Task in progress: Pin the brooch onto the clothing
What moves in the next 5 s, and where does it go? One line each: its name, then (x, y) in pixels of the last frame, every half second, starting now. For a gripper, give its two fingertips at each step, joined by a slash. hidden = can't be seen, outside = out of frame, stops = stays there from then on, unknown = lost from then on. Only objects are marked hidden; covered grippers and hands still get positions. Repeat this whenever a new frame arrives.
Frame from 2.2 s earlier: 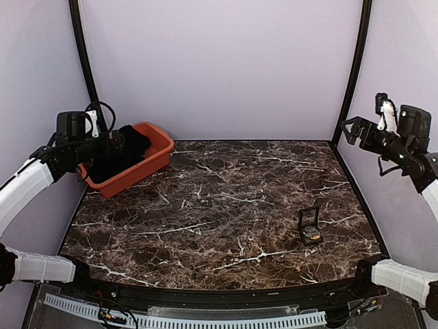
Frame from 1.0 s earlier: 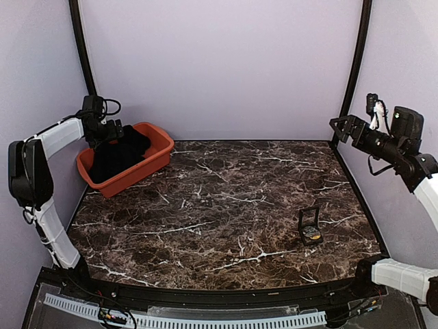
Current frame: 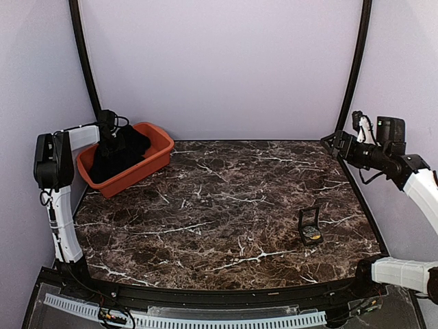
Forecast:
black T-shirt with blue star print: (120, 158) (133, 134) (162, 132) (202, 178) (209, 220) (207, 220) (207, 220) (211, 215) (234, 213) (242, 232) (240, 242)
robot's left gripper: (118, 151)/(119, 150) (121, 124)/(121, 124) (152, 66)/(153, 66) (184, 141)/(185, 141) (167, 161)/(191, 164) (121, 176)/(145, 169) (110, 185)/(134, 176) (117, 189)/(141, 181) (139, 196)/(162, 189) (151, 183)/(173, 175) (171, 181)/(191, 176)
robot's right gripper: (322, 141)/(340, 150) (315, 149)/(334, 157) (298, 147)/(311, 153) (288, 146)/(300, 148) (268, 165)/(283, 162) (211, 186)/(226, 175) (174, 180)/(185, 168) (190, 168)/(190, 168) (241, 186)/(241, 186) (227, 234)/(227, 234) (231, 249)/(230, 223)

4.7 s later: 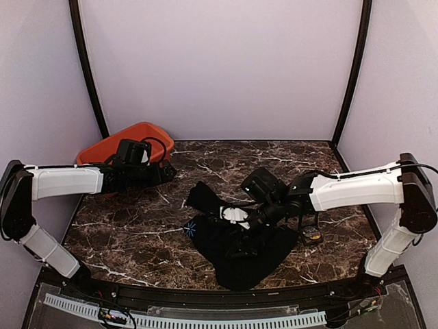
black T-shirt with blue star print: (240, 242) (240, 242) (240, 242) (240, 242) (239, 241) (235, 234) (235, 240) (224, 225) (212, 211) (205, 201) (211, 204)
robot's left gripper: (154, 179)/(175, 171) (185, 180)/(204, 175) (192, 183)/(210, 177) (195, 189)/(207, 187) (199, 182)/(200, 182) (187, 167)/(187, 167) (171, 188)/(171, 188) (165, 153)/(165, 153) (161, 104)/(161, 104) (154, 84)/(154, 84) (174, 87)/(174, 87)
robot's right gripper: (227, 257)/(226, 236) (236, 209)/(243, 184) (239, 199)/(252, 176) (240, 196)/(254, 173) (241, 194)/(256, 171) (231, 189)/(247, 169) (216, 198)/(223, 175) (213, 204)/(211, 176) (207, 213)/(210, 180) (192, 213)/(198, 178) (187, 176)/(200, 141)

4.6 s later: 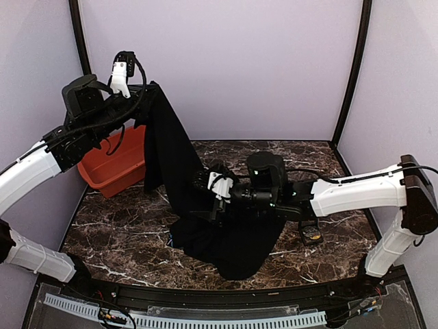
black T-shirt with blue star print: (203, 199) (213, 205) (222, 211) (225, 213) (237, 206) (248, 204) (249, 204) (250, 204) (243, 190) (230, 168) (228, 197)
robot's left gripper: (157, 86)/(157, 86) (177, 87)/(177, 87) (191, 97)/(191, 97) (189, 96)/(197, 103) (166, 139)/(188, 145) (169, 210)/(187, 203) (185, 214)/(194, 200) (195, 199)/(195, 199) (208, 126)/(208, 126) (179, 97)/(179, 97) (197, 203)/(197, 203)
robot's right gripper: (192, 212)/(199, 177) (192, 153)/(209, 120) (185, 146)/(193, 117) (203, 122)/(203, 122) (257, 124)/(257, 124) (276, 127)/(276, 127) (277, 127)/(277, 127) (277, 126)/(277, 126) (284, 106)/(284, 106) (292, 100)/(293, 100) (271, 150)/(289, 147)

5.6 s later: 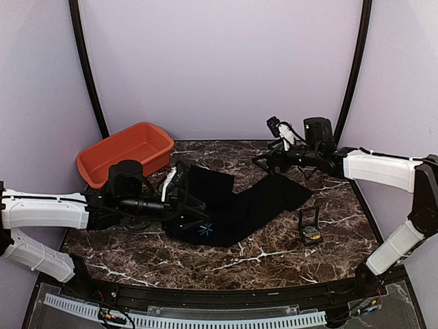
black T-shirt with blue star print: (231, 207) (228, 207) (228, 207) (227, 207) (223, 209) (220, 210) (220, 209) (220, 209) (220, 208) (220, 208) (224, 204)
robot's left gripper: (204, 205)/(208, 218) (158, 193)/(177, 194) (146, 199)/(168, 197) (141, 200)/(163, 197) (159, 192)/(180, 191) (163, 191)/(182, 197) (165, 208)/(182, 212) (164, 195)/(181, 203) (172, 188)/(175, 207) (176, 205)/(175, 214) (175, 208)/(175, 208)
robot's right gripper: (253, 161)/(267, 147) (212, 189)/(216, 168) (208, 215)/(208, 200) (212, 207)/(212, 207) (216, 178)/(216, 178) (234, 176)/(234, 176) (253, 172)/(253, 172) (260, 164)/(260, 164) stops

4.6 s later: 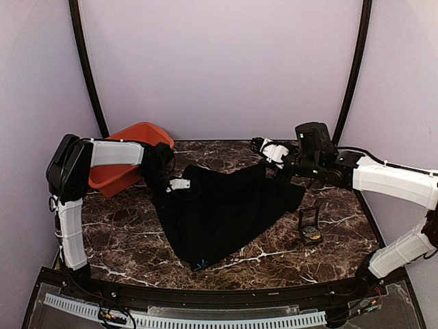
black T-shirt with blue star print: (220, 208) (225, 203) (229, 198) (218, 192) (207, 194) (205, 195) (206, 196) (206, 196) (206, 196) (209, 181) (183, 157)
robot's left gripper: (176, 207)/(176, 213) (176, 207)/(176, 207) (169, 182)/(169, 182) (145, 169)/(145, 169) (129, 168)/(129, 168) (134, 172)/(134, 172) (135, 173)/(135, 173) (135, 174)/(135, 174) (136, 174)/(136, 174) (129, 160)/(129, 160) (111, 109)/(111, 109)
robot's right gripper: (261, 162)/(261, 162) (261, 161)/(261, 161) (277, 144)/(277, 144) (289, 130)/(289, 130) (279, 129)/(291, 123) (217, 174)/(223, 154) (194, 200)/(194, 185) (189, 209)/(189, 198) (193, 205)/(193, 205) (213, 150)/(213, 150) (256, 112)/(256, 112)

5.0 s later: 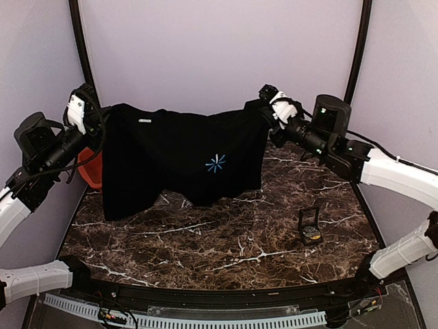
black T-shirt with blue star print: (181, 155) (189, 201) (201, 222) (202, 223) (202, 223) (202, 223) (202, 223) (201, 212) (198, 151) (200, 138) (205, 156)
robot's left gripper: (111, 108)/(111, 108) (121, 147)/(121, 147) (132, 182)/(132, 182) (137, 191)/(137, 191) (136, 191)/(136, 191) (135, 191)/(135, 191) (135, 191)/(135, 191) (132, 182)/(132, 182) (133, 97)/(133, 97) (128, 54)/(128, 54) (146, 72)/(146, 72)
robot's right gripper: (260, 110)/(260, 110) (253, 190)/(253, 190) (230, 223)/(230, 209) (192, 211)/(193, 199) (188, 212)/(188, 208) (187, 211)/(188, 206) (189, 212)/(189, 212) (205, 182)/(205, 182) (235, 98)/(235, 98) (268, 60)/(268, 60) (260, 78)/(260, 78)

